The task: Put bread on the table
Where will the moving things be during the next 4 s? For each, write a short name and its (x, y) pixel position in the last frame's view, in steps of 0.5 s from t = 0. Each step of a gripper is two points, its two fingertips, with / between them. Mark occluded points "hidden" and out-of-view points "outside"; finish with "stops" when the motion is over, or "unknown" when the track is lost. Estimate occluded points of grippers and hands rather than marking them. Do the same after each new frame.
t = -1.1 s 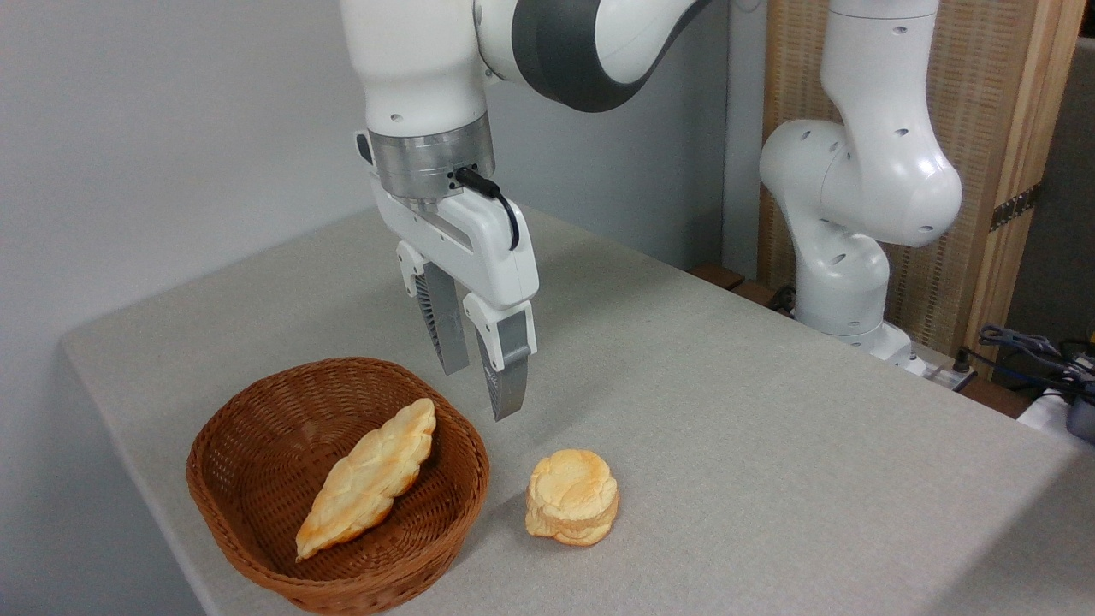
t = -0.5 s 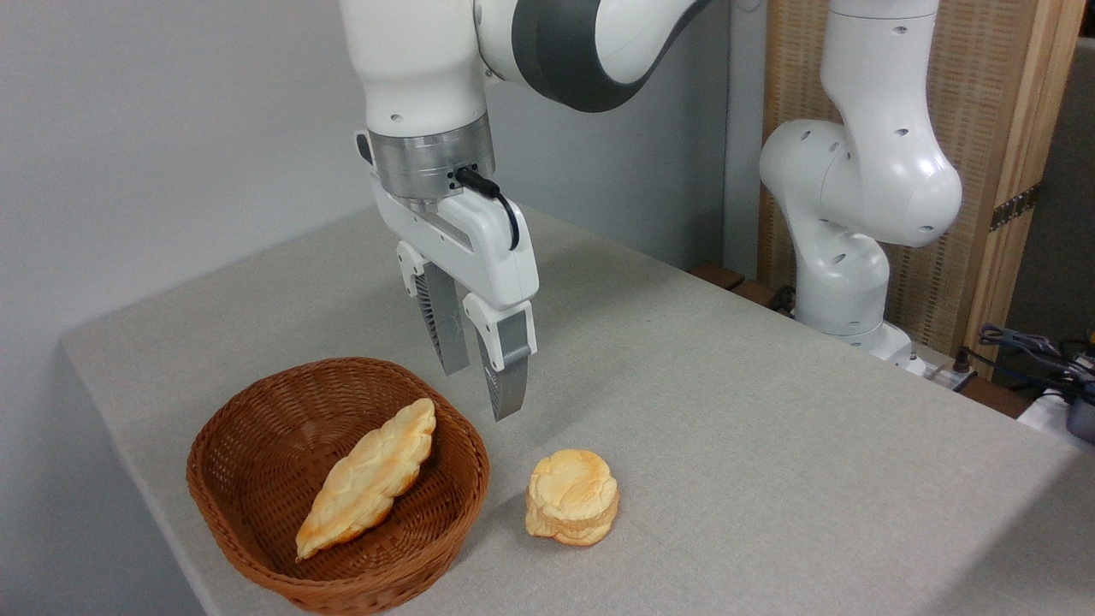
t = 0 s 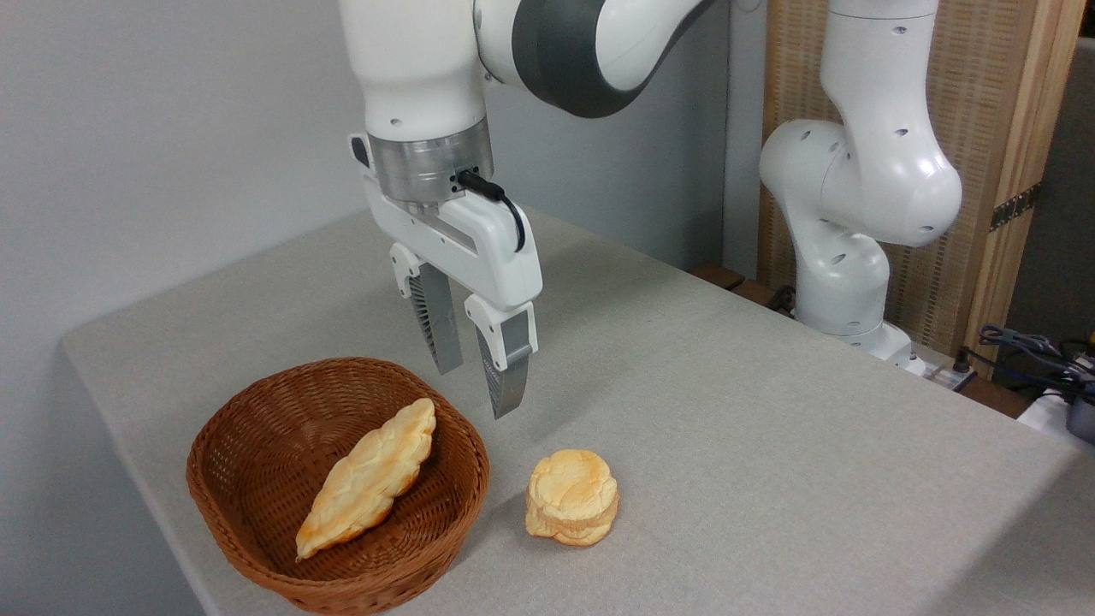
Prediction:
long golden bread: (368, 479) (368, 479) (363, 478) (359, 479) (354, 485) (348, 473) (400, 434) (485, 431) (536, 429)
robot gripper: (450, 368)/(506, 412) (392, 416)/(455, 452) (373, 433)/(434, 470) (367, 444)/(421, 477) (371, 447)/(402, 467) (360, 432)/(389, 447) (412, 377)/(442, 393) (485, 336)/(512, 354) (529, 311)/(554, 330)

